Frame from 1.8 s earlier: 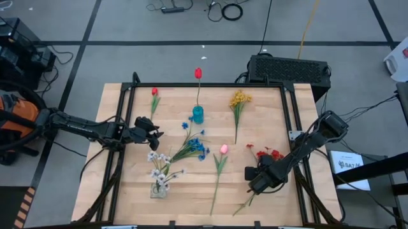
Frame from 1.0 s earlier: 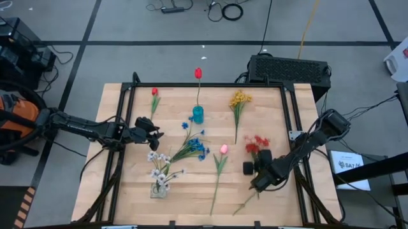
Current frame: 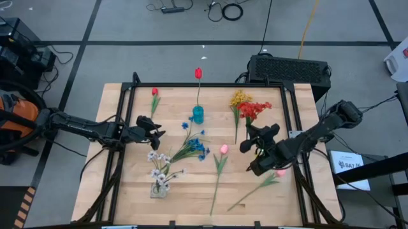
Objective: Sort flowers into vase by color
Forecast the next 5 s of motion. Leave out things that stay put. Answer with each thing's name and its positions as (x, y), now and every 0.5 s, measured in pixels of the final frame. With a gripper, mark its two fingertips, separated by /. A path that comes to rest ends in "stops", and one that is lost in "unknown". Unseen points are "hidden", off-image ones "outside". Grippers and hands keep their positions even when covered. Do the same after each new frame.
red flower bunch: (252, 114) (250, 120) (243, 114) (218, 107) (219, 97) (217, 89) (209, 86) (203, 89) stops
robot's right gripper: (247, 124)/(247, 124) (242, 132)/(242, 132) (239, 120)/(239, 120) (211, 117)/(211, 117) (213, 104)/(213, 104) (205, 94)/(205, 94) (203, 92)/(203, 92) (200, 98)/(200, 98) (199, 101)/(199, 101) (200, 99)/(201, 96) (199, 100)/(202, 95)

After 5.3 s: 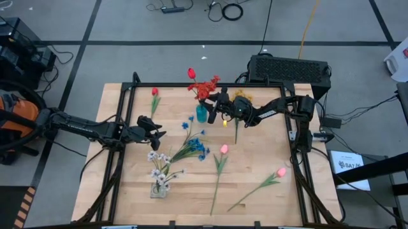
blue flower bunch: (189, 148) (189, 148) (189, 148) (189, 148) (189, 148) (189, 148) (189, 148) (189, 147) (190, 146) (191, 144) (185, 134)
robot's left gripper: (162, 126)/(166, 132) (162, 127)/(166, 132) (162, 127)/(166, 132) (162, 127)/(166, 132) (162, 127)/(166, 133) (170, 135)/(172, 141) (176, 143)/(178, 149) (180, 147)/(182, 154) (181, 145)/(183, 150) (182, 146)/(182, 147) (178, 137)/(178, 137)
robot's right gripper: (199, 100)/(202, 95) (200, 103)/(204, 95) (207, 109)/(212, 100) (227, 124)/(234, 118) (242, 139)/(250, 135) (244, 150)/(252, 145) stops

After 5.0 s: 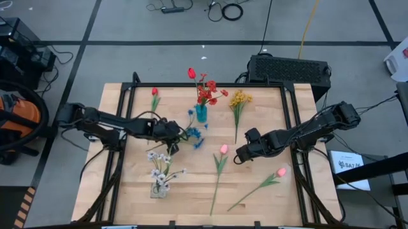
blue flower bunch: (185, 134) (181, 129) (171, 113) (162, 100) (156, 93) (155, 97) (153, 95) (156, 95) (175, 92) (191, 88) (194, 83)
robot's left gripper: (178, 137)/(178, 137) (174, 133)/(174, 133) (167, 121)/(167, 121) (163, 103)/(163, 103) (158, 103)/(158, 103) (160, 108)/(161, 109) (158, 105)/(158, 105) (162, 103)/(162, 103) (178, 99)/(178, 99) (193, 93)/(193, 93) (198, 90)/(198, 90)
robot's right gripper: (244, 149)/(251, 145) (243, 148)/(251, 144) (244, 148)/(251, 144) (242, 146)/(250, 142) (242, 153)/(249, 149) (240, 153)/(247, 150) (239, 151)/(246, 147) (236, 147)/(244, 143) (235, 143)/(243, 139) stops

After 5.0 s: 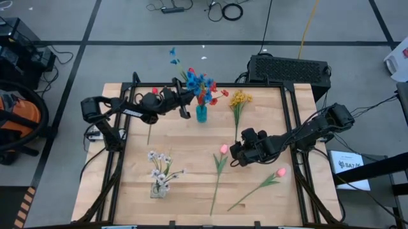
blue flower bunch: (194, 83) (196, 83) (203, 87) (207, 90) (207, 91) (207, 93) (207, 94) (203, 96) stops
robot's left gripper: (198, 90)/(198, 90) (199, 91)/(199, 91) (203, 95)/(203, 95) (206, 100)/(206, 100) (205, 99)/(206, 101) (205, 98)/(207, 103) (205, 99)/(206, 104) (202, 101)/(203, 105) (201, 100)/(202, 104) (200, 99)/(202, 105) (199, 97)/(201, 106)

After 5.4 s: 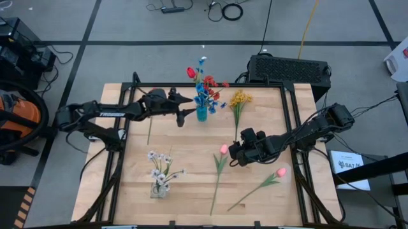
yellow flower bunch: (239, 107) (239, 107) (239, 107) (239, 107) (238, 108) (239, 113) (248, 127) (228, 129) (196, 123) (171, 118) (159, 116)
robot's left gripper: (193, 101)/(195, 109) (184, 105)/(186, 114) (173, 109)/(175, 118) (172, 113)/(174, 121) (172, 114)/(174, 122) (171, 113)/(174, 122) (172, 115)/(174, 123) (174, 115)/(175, 125) (172, 114)/(172, 125) (171, 118)/(169, 130) (169, 120)/(166, 132)
robot's right gripper: (233, 141)/(241, 137) (235, 127)/(243, 125) (234, 115)/(242, 114) (231, 116)/(239, 114) (234, 119)/(241, 116) (245, 118)/(245, 118) (250, 137)/(250, 137) (231, 143)/(231, 142) (204, 132)/(204, 132) (174, 128)/(174, 128) (172, 125)/(172, 124)

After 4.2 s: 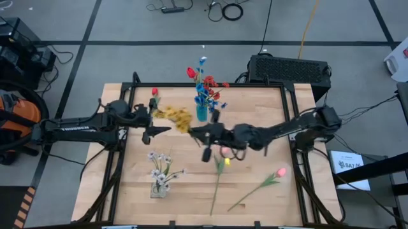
yellow flower bunch: (179, 120) (165, 117) (160, 115) (160, 115) (159, 116) (152, 109) (145, 107) (134, 108) (125, 118) (112, 149) (113, 169)
robot's left gripper: (172, 117)/(171, 128) (171, 120)/(168, 131) (174, 120)/(170, 132) (176, 120)/(175, 126) (176, 124)/(175, 124) (167, 115)/(167, 116) (154, 112)/(154, 112) (152, 120)/(152, 121) (143, 121)/(143, 122) (136, 158)/(136, 159) (136, 174)/(136, 174)
robot's right gripper: (188, 130)/(188, 129) (172, 126)/(173, 125) (172, 124)/(172, 124) (173, 124)/(173, 124) (174, 126)/(175, 124) (202, 128)/(206, 123) (229, 151)/(233, 148) (231, 159)/(236, 156) stops

